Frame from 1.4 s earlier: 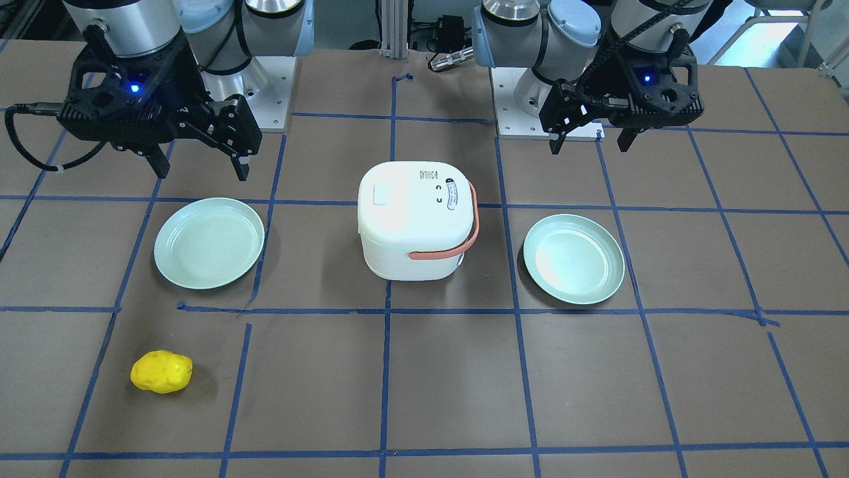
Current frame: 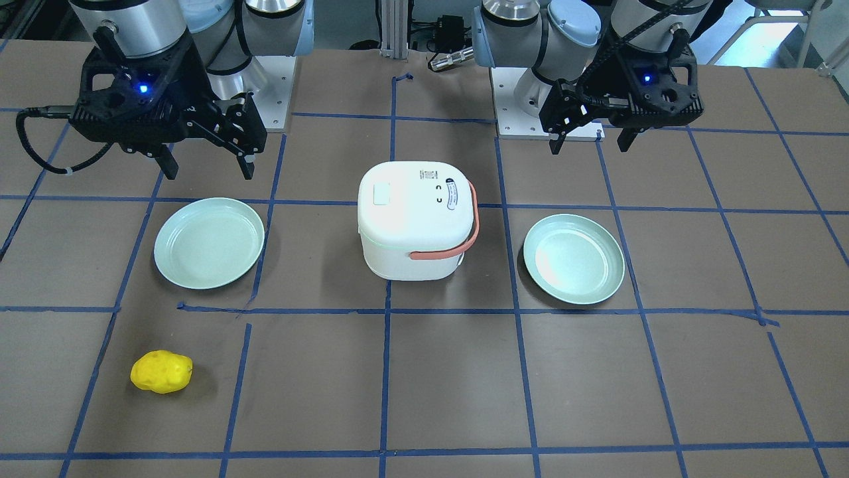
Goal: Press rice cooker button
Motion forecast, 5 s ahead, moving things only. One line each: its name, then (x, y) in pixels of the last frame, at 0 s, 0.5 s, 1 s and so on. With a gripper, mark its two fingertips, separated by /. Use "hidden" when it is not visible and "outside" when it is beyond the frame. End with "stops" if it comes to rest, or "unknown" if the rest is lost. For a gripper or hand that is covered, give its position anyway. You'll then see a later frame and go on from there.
white rice cooker lid: (414, 202) (414, 202) (414, 202) (414, 202) (414, 202) (414, 202) (414, 201) (419, 194) (424, 188) (435, 181) (458, 172)
robot's right gripper: (247, 175)/(174, 174) (259, 174)/(238, 174) (329, 177)/(328, 177) (367, 189)/(366, 189) (375, 195)/(375, 195) (377, 197)/(377, 197) (377, 197)/(377, 197) (376, 197)/(376, 197) (384, 197)/(356, 197) (353, 187)/(290, 183) (267, 186)/(195, 185)

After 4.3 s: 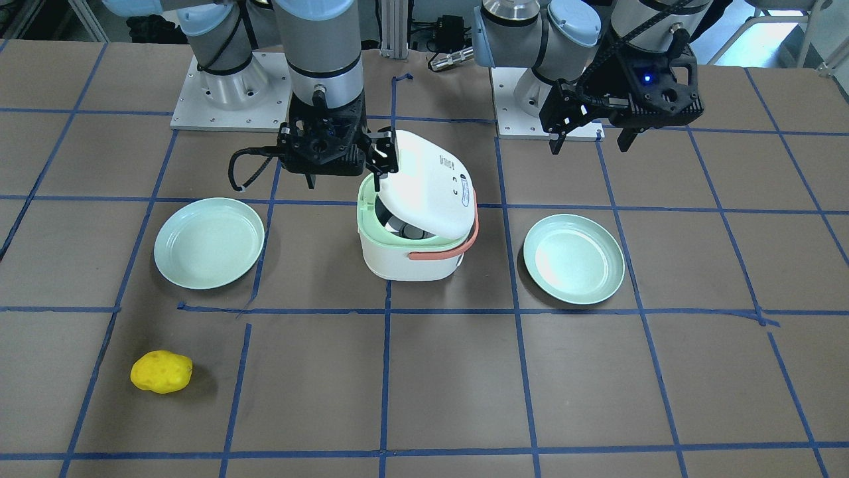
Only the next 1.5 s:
white rice cooker lid: (427, 183) (450, 175) (472, 167) (472, 167)
robot's right gripper: (372, 190)/(315, 187) (297, 187)/(227, 185) (231, 188)/(155, 187) (228, 189)/(151, 188)

